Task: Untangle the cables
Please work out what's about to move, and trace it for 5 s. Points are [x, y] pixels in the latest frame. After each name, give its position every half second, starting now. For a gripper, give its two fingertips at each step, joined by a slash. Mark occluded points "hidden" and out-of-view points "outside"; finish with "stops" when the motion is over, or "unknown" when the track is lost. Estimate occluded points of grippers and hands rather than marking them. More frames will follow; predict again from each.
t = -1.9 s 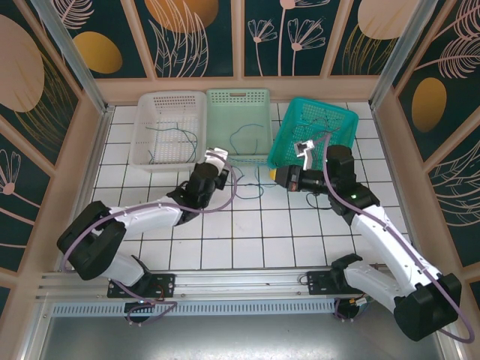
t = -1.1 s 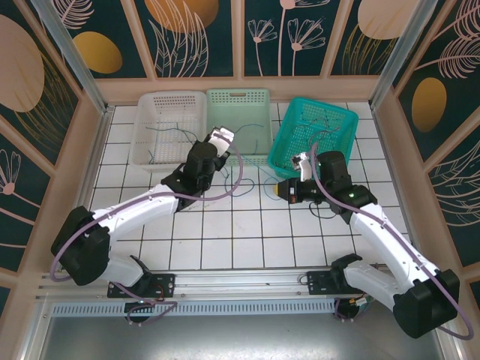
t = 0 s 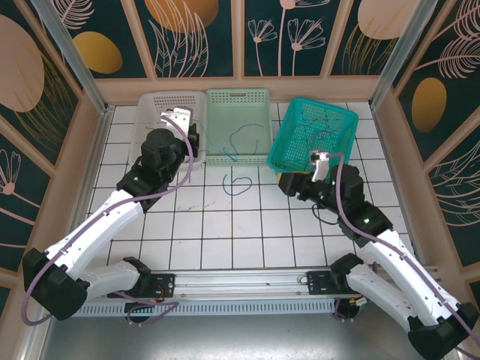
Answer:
light blue cable: [216, 147] [231, 163] [227, 157] [230, 161] [232, 164] [234, 166] [230, 160] [216, 157] [223, 159] [237, 138] [240, 124]
robot's left gripper: [190, 121]/[191, 121] [208, 128]/[208, 128] [215, 129]/[216, 129] [223, 133]/[223, 133] [227, 135]/[227, 135] [229, 137]/[229, 137] [225, 135]/[225, 136] [208, 121]/[208, 121] [210, 109]/[210, 110] [219, 94]/[220, 94] [224, 69]/[225, 70]
robot's right gripper: [279, 175]/[290, 174] [249, 182]/[263, 177] [261, 183]/[277, 175] [259, 185]/[272, 173] [249, 191]/[259, 176] [240, 185]/[250, 170] [233, 173]/[244, 162] [246, 189]/[258, 184] [257, 193]/[268, 189] [265, 180]/[279, 177] [268, 185]/[282, 182]

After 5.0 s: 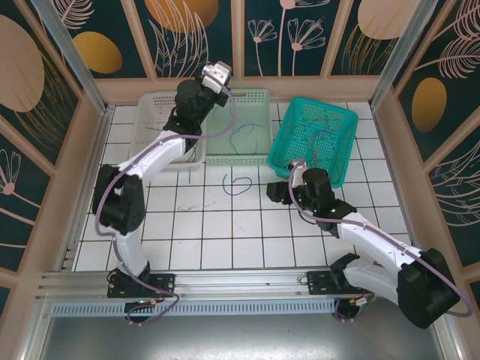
light blue cable: [240, 124] [245, 122] [236, 134] stops
dark blue cable: [237, 185] [237, 185] [237, 185] [237, 185] [237, 185] [237, 185] [237, 185] [237, 185] [237, 187] [239, 186] [239, 165]
teal basket: [313, 142] [313, 142] [314, 142] [315, 141] [316, 141] [317, 140] [321, 138] stops
robot's left gripper: [224, 69]/[225, 70] [225, 70]/[238, 79] [210, 85]/[233, 98] [223, 120]/[238, 132] [202, 118]/[223, 128] [210, 169]/[225, 172] [215, 181]/[228, 182] [219, 179]/[225, 180] [223, 180]/[223, 180] [225, 178]/[225, 178] [233, 131]/[233, 131]
robot's right gripper: [268, 185]/[282, 182] [269, 190]/[283, 188] [260, 173]/[275, 171] [261, 161]/[276, 159] [258, 161]/[271, 159] [251, 168]/[263, 165] [262, 173]/[275, 172] [268, 172]/[282, 171] [278, 171]/[294, 170] [289, 168]/[305, 168] [293, 170]/[309, 172]

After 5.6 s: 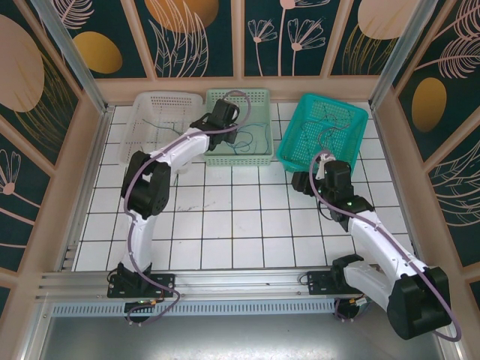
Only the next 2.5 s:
robot's left gripper: [224, 127]/[227, 128] [202, 131]/[227, 138] [160, 150]/[188, 154] [144, 156]/[173, 156] [130, 163]/[158, 162] [130, 164]/[156, 161]
robot's right gripper: [296, 175]/[312, 177] [306, 165]/[327, 167] [334, 166]/[356, 171] [328, 159]/[347, 161] [324, 158]/[349, 160] [324, 158]/[349, 160]

